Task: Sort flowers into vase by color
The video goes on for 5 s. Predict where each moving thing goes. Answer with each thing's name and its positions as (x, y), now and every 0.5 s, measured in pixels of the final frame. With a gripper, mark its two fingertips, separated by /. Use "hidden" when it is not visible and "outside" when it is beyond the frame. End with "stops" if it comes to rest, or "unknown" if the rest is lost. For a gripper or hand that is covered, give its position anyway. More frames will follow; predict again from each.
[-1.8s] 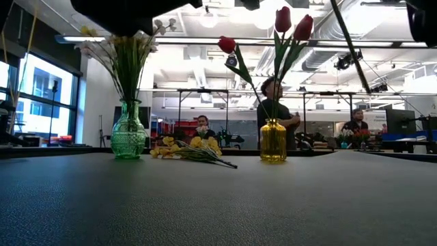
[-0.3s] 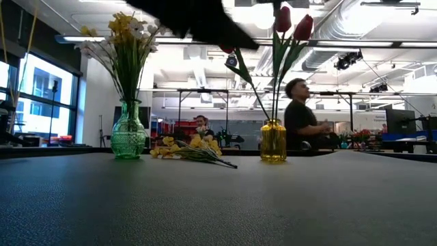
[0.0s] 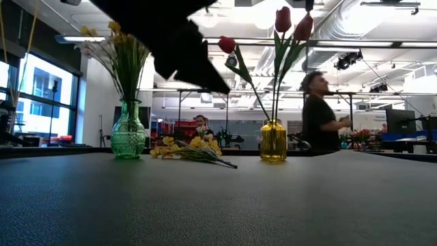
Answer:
red tulip: (308, 24) (280, 31) (280, 44) (279, 50) (278, 52) (274, 61) (271, 78) (268, 90) (268, 86) (258, 74) (245, 74)
red tulip: (247, 77) (247, 77) (247, 77) (247, 77) (247, 77) (247, 77) (247, 77) (248, 76) (248, 73) (248, 65) (247, 68)
red tulip: (288, 66) (288, 66) (288, 66) (288, 66) (288, 66) (288, 66) (288, 66) (288, 67) (290, 75) (288, 75) (281, 68)
left gripper: (227, 94)/(230, 91) (221, 98)/(224, 94) (222, 96)/(226, 92) (223, 96)/(226, 92) (223, 96)/(226, 92) (223, 95)/(227, 91) (220, 98)/(224, 93) (208, 111)/(215, 107) (203, 128)/(222, 124) (195, 137)/(220, 130) (203, 133)/(226, 126)
right gripper: (306, 8)/(311, 7) (287, 3)/(291, 1) (277, 27)/(280, 23) (270, 36)/(272, 31) (268, 34)/(270, 29) (263, 55)/(264, 50) (269, 52)/(272, 49) (294, 32)/(302, 35) (313, 48)/(316, 37) (318, 51)/(315, 40) (310, 34)/(302, 24)

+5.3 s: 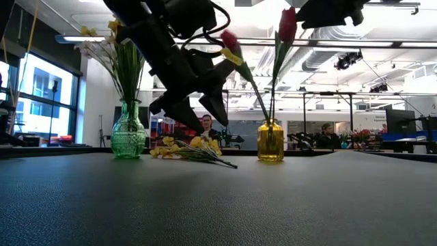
yellow flower bunch: (191, 150) (191, 150) (191, 150) (202, 150) (213, 150) (224, 150) (191, 150) (163, 150) (159, 150) (163, 150) (171, 85)
left gripper: (203, 133)/(227, 126) (195, 145)/(221, 139) (188, 156)/(215, 152) (196, 158)/(218, 155) (205, 159)/(221, 159) (213, 161)/(223, 163) (151, 162)/(159, 161) (105, 156)/(112, 154) (119, 138)/(131, 135) (130, 168)/(138, 166) (134, 106)/(146, 101)
right gripper: (302, 27)/(295, 18) outside outside outside outside (337, 33)/(333, 18) stops

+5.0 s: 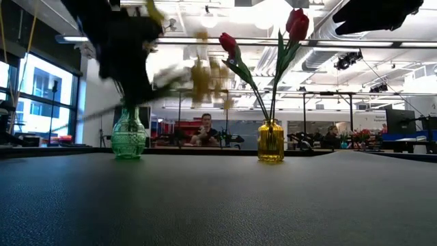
yellow flower bunch: (171, 85) (147, 5) (140, 9) (133, 13) (131, 19) (130, 27) (129, 36) (127, 48) (128, 49) (132, 46) (132, 48)
white and yellow flower bouquet: (126, 63) (126, 63) (126, 63) (126, 63) (127, 62) (129, 62) (130, 61) (129, 61) (132, 60) stops
left gripper: (134, 106)/(146, 101) (117, 20)/(120, 15) (126, 23)/(127, 17) (135, 25)/(134, 19) (138, 33)/(137, 27) (136, 41)/(136, 35) (134, 49)/(134, 43) (132, 65)/(131, 59) (134, 68)/(133, 62) (138, 63)/(137, 57) (136, 64)/(136, 58)
right gripper: (337, 33)/(333, 18) (333, 45)/(328, 36) (330, 48)/(323, 39) (326, 51)/(319, 42) (326, 51)/(318, 42) (326, 51)/(318, 42) (324, 48)/(316, 39) stops

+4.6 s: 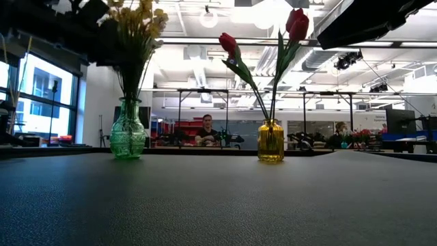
yellow flower bunch: (133, 45) (131, 49) (130, 52) (128, 57) stops
left gripper: (139, 61)/(138, 55) (136, 65)/(135, 58) (132, 68)/(132, 61) (133, 77)/(132, 70) (120, 64)/(130, 55) (104, 49)/(109, 37) (76, 87)/(81, 83) (81, 123)/(87, 117) (46, 52)/(52, 46) (12, 66)/(19, 60) (94, 105)/(102, 96)
right gripper: (324, 49)/(317, 38) (323, 47)/(316, 37) (322, 44)/(315, 36) (321, 44)/(315, 35) (321, 44)/(315, 35) (321, 44)/(315, 35) (321, 44)/(315, 35) (321, 44)/(315, 35) (319, 49)/(311, 39) (319, 51)/(313, 40) (317, 53)/(309, 43)

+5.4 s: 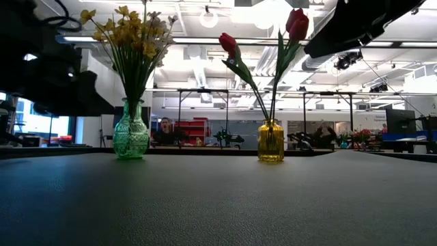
yellow flower bunch: (130, 58) (130, 58) (134, 58) (132, 59) (131, 60) (126, 62) (120, 65) (115, 67) stops
green glass vase: (130, 133) (130, 133) (133, 132) (125, 129) (117, 127) (114, 129) (112, 131) (109, 133) stops
white and yellow flower bouquet: (141, 61) (141, 61) (145, 62) (142, 63) (139, 64) (134, 65) (128, 67) (122, 69) stops
left gripper: (99, 115)/(116, 111) (130, 115)/(137, 107) (143, 111)/(146, 103) (135, 111)/(139, 105) (126, 111)/(131, 106) (121, 114)/(127, 109) (116, 118)/(123, 113) (111, 121)/(119, 116) (86, 111)/(106, 116) (91, 88)/(104, 83) (96, 65)/(101, 50)
right gripper: (313, 58)/(304, 49) (311, 62)/(302, 53) (311, 62)/(302, 53) (310, 62)/(302, 53) (310, 62)/(302, 53) (309, 61)/(301, 51) (308, 60)/(300, 49) (307, 59)/(299, 47) (307, 59)/(299, 47) (305, 88)/(298, 78) (302, 117)/(297, 109)

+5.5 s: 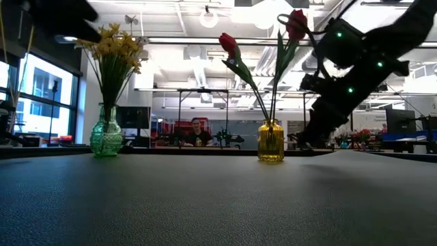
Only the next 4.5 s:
yellow glass vase: (270, 141) (270, 141) (270, 141) (270, 141) (270, 141) (296, 131) (330, 129) (365, 134) (381, 139) (386, 140)
red tulip: (247, 82) (247, 82) (247, 82) (247, 82) (248, 83) (265, 76) (293, 74) (327, 77) (341, 73) (353, 70)
red tulip: (246, 74) (247, 76) (246, 75) (246, 74) (246, 74) (260, 68) (285, 64) (315, 63) (333, 59) (346, 55)
red tulip: (281, 61) (273, 66) (287, 66) (280, 65) (282, 65) (297, 51) (328, 39) (367, 32) (384, 27) (391, 25)
red tulip: (285, 65) (277, 67) (294, 69) (288, 68) (289, 68) (306, 52) (338, 40) (379, 34) (398, 30) (403, 29)
left gripper: (100, 42)/(98, 17) (128, 100)/(135, 95) (133, 105)/(138, 101) (138, 104)/(143, 99) (141, 103)/(145, 97) (141, 103)/(145, 96) (143, 102)/(147, 96) (145, 102)/(150, 96) (147, 104)/(151, 98) (147, 105)/(151, 100)
right gripper: (300, 146)/(296, 139) (291, 139)/(289, 135) (283, 121)/(280, 117) (267, 125)/(263, 121) (261, 126)/(258, 122) (283, 116)/(280, 112) (314, 112)/(310, 108) (346, 113)/(342, 108) (363, 115)/(359, 110) (377, 114)/(372, 108)

